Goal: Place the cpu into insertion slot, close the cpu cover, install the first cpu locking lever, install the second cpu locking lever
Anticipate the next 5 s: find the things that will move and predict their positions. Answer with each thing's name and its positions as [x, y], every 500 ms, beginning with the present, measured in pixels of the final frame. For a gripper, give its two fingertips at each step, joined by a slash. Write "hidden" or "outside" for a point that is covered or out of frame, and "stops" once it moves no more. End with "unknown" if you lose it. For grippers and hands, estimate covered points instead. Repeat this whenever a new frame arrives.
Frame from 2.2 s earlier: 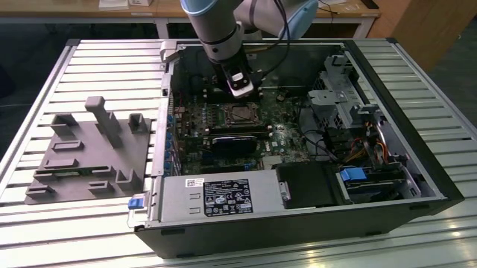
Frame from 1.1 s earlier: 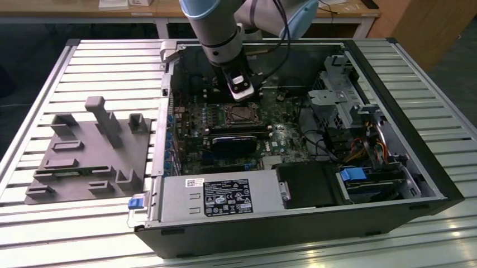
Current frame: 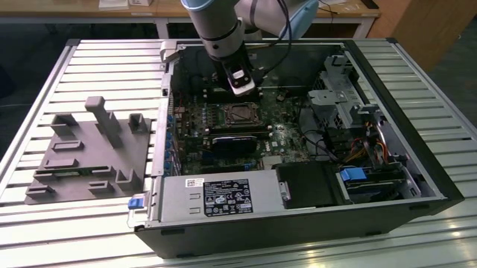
gripper: [245, 102]/[245, 102] [245, 98]/[245, 98] [246, 97]/[245, 97] [245, 97]/[245, 97] [242, 99]/[242, 99] [240, 100]/[239, 100] [238, 101]/[238, 101] [239, 103]/[239, 103] [239, 105]/[239, 105] [240, 108]/[240, 108] [241, 110]/[241, 110]

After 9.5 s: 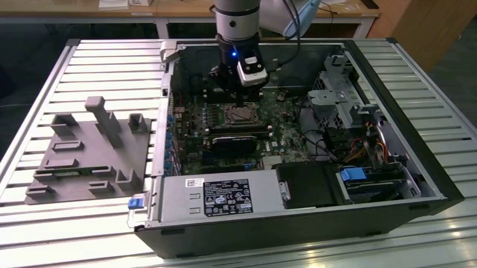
gripper: [240, 109]/[240, 109] [240, 109]/[240, 109] [240, 109]/[240, 109] [240, 110]/[240, 110] [241, 113]/[240, 113] [241, 115]/[241, 115] [242, 116]/[242, 116] [243, 117]/[243, 117] [244, 120]/[244, 120] stops

